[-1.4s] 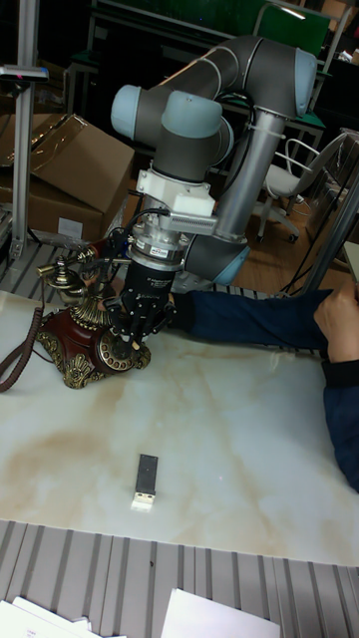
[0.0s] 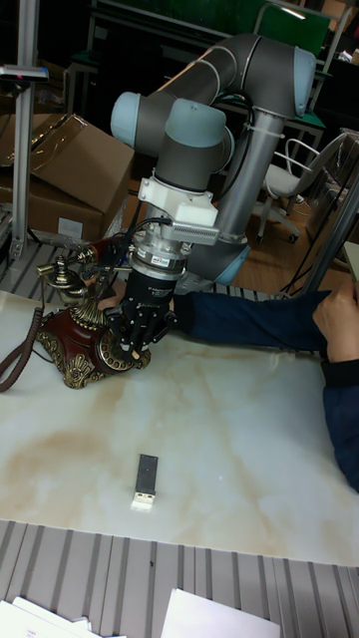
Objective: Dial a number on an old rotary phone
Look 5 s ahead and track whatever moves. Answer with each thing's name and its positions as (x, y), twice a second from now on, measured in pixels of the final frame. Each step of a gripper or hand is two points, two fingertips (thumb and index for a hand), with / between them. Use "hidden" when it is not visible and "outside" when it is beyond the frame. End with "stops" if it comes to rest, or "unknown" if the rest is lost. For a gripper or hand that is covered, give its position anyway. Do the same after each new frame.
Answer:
black two-finger gripper: (124, 358)/(134, 360) (124, 357)/(134, 359) (125, 356)/(135, 358) (124, 356)/(135, 358) (123, 356)/(133, 358) (122, 356)/(133, 358) (123, 355)/(134, 357) (128, 357)/(138, 358) (131, 358)/(141, 359) (132, 361)/(142, 362) (133, 365)/(143, 366)
human hand on the left: (98, 306)/(90, 282) (107, 313)/(100, 300) (117, 322)/(113, 322) (119, 321)/(115, 322) (115, 309)/(109, 299) (106, 299)/(98, 283) (93, 293)/(84, 278) (93, 291)/(85, 278) stops
human hand on the right: (346, 286)/(328, 300) (348, 286)/(330, 300) (350, 286)/(332, 300) (350, 286)/(333, 300) (350, 286)/(332, 299) (349, 285)/(331, 298) (347, 284)/(330, 298) (346, 284)/(329, 298) (346, 284)/(328, 298) (346, 284)/(328, 298) (324, 295)/(304, 303)

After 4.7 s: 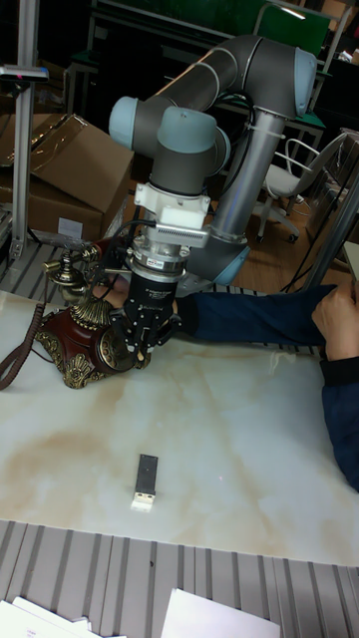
small wooden stick: (139, 353) (140, 356) (141, 360) (141, 366) (138, 375) (136, 382) (136, 364) (122, 365) (114, 366) (116, 369) (117, 371)
black two-finger gripper: (132, 362)/(142, 363) (134, 366)/(144, 367) (135, 370)/(145, 371) (134, 376)/(144, 378) (131, 385)/(141, 386) (128, 391)/(138, 394) (128, 373)/(137, 376) (114, 373)/(125, 375) (107, 375)/(119, 377) (109, 380)/(121, 380) (111, 385)/(124, 384)
human hand on the left: (94, 290)/(87, 278) (95, 291)/(87, 278) (96, 292)/(87, 279) (96, 292)/(87, 280) (94, 292)/(87, 280) (93, 291)/(87, 280) (93, 291)/(86, 281) (93, 291)/(86, 281) (94, 292)/(88, 282) (98, 295)/(91, 283) (101, 297)/(95, 285)
human hand on the right: (346, 284)/(328, 298) (310, 302)/(288, 306) (274, 320)/(247, 315) (254, 330)/(225, 319) (257, 327)/(229, 315) (260, 325)/(233, 313) (264, 323)/(236, 310) (264, 322)/(237, 309) (267, 320)/(240, 306) (272, 317)/(247, 302) (277, 314)/(253, 298)

